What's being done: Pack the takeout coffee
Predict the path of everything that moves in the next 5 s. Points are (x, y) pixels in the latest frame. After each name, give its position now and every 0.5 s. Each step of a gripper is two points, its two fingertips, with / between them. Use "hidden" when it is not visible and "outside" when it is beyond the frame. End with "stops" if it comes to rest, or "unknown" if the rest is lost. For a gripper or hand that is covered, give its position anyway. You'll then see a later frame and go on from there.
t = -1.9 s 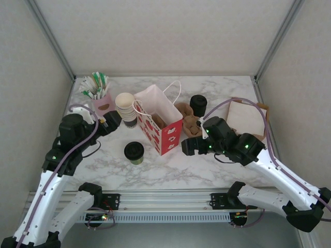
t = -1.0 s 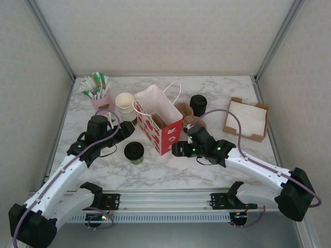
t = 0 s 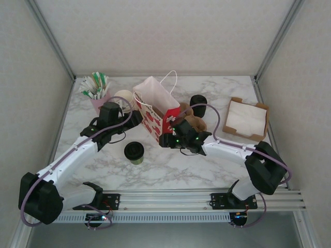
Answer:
robot's left gripper: (133, 119)/(141, 115) (126, 117)/(136, 112) (110, 123)/(123, 114) (105, 135)/(118, 124) (97, 137)/(108, 124) (93, 141)/(100, 127) stops
robot's right gripper: (161, 141)/(170, 141) (165, 143)/(177, 142) (173, 146)/(190, 145) (154, 152)/(174, 146) (131, 157)/(149, 146) (123, 155)/(138, 147) (123, 154)/(139, 145) (125, 156)/(140, 147) (125, 155)/(140, 145) stops

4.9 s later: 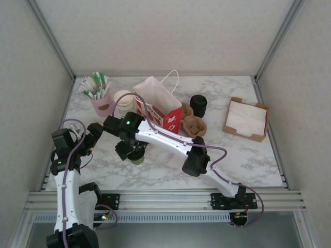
red and white paper bag: (158, 110) (158, 110) (158, 110) (158, 110) (158, 110) (158, 110) (158, 110) (158, 110) (158, 110) (159, 112) (165, 119)
green coffee cup with black lid: (135, 152) (135, 152) (135, 152) (135, 152) (135, 152) (136, 152) (147, 151) (158, 150) (169, 149) (170, 133) (173, 125)
brown pulp cup carrier: (158, 116) (158, 116) (158, 116) (158, 116) (158, 116) (158, 116) (158, 116) (158, 116) (158, 116) (159, 118) (165, 124)
robot's left gripper: (94, 141)/(101, 127) (94, 140)/(101, 127) (94, 140)/(101, 127) (94, 140)/(101, 127) (94, 140)/(101, 127) (94, 140)/(101, 127) (92, 134)/(100, 121) (110, 77)/(121, 69) (133, 61)/(139, 59) (146, 79)/(150, 79) (154, 88)/(158, 88)
robot's right gripper: (127, 155)/(142, 145) (128, 155)/(141, 145) (128, 155)/(142, 145) (128, 153)/(142, 144) (128, 154)/(142, 144) (129, 153)/(141, 145) (137, 156)/(150, 147) (154, 156)/(168, 149) (166, 148)/(182, 142) (167, 132)/(184, 125) (172, 126)/(189, 120)

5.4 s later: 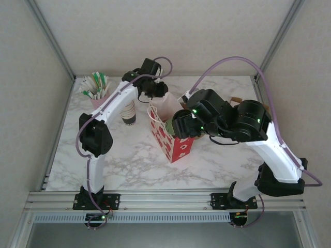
green coffee cup with black lid: (178, 123) (183, 120) (180, 121) (177, 123) (176, 126) (177, 131) (178, 133) (178, 134) (178, 135) (179, 137) (179, 137)
robot's left gripper: (162, 93)/(166, 93) (158, 90)/(167, 90) (139, 79)/(156, 77) (120, 88)/(138, 85) (116, 98)/(133, 96) (123, 106)/(137, 107) (135, 111)/(147, 117) (138, 113)/(151, 120) stops
robot's right gripper: (177, 125)/(194, 118) (182, 121)/(199, 116) (171, 115)/(188, 110) (168, 115)/(185, 111) (169, 122)/(185, 118) (171, 126)/(187, 122) (172, 130)/(187, 124) (171, 133)/(186, 128) (172, 134)/(187, 128) (175, 140)/(189, 134) (175, 141)/(189, 135)

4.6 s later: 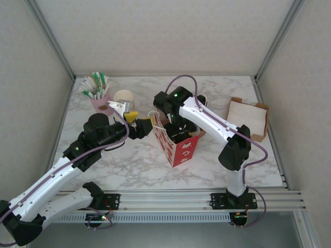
robot's left gripper: (138, 113)/(152, 118) (138, 113)/(153, 118) (138, 114)/(153, 119) (139, 115)/(153, 120) (139, 115)/(154, 120) (140, 116)/(154, 121) (138, 114)/(153, 119) (139, 102)/(155, 109) (145, 100)/(161, 107) stops

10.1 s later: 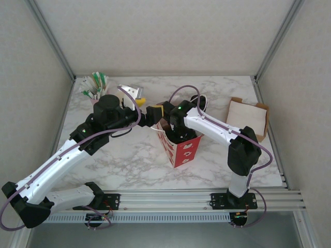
robot's left gripper: (145, 100)/(162, 107) (146, 100)/(162, 107) (145, 100)/(162, 107) (140, 96)/(156, 103) (140, 100)/(156, 107) (139, 103)/(154, 109) (135, 110)/(150, 114) (125, 124)/(141, 125) (131, 140)/(147, 138) (126, 135)/(142, 129) (122, 125)/(138, 119)
robot's right gripper: (173, 146)/(188, 141) (174, 145)/(190, 139) (172, 139)/(191, 133) (172, 130)/(192, 126) (182, 118)/(202, 115) (198, 132)/(216, 130) (201, 137)/(220, 136) (213, 154)/(228, 158) (204, 160)/(217, 165) (194, 156)/(206, 161) (188, 153)/(200, 157)

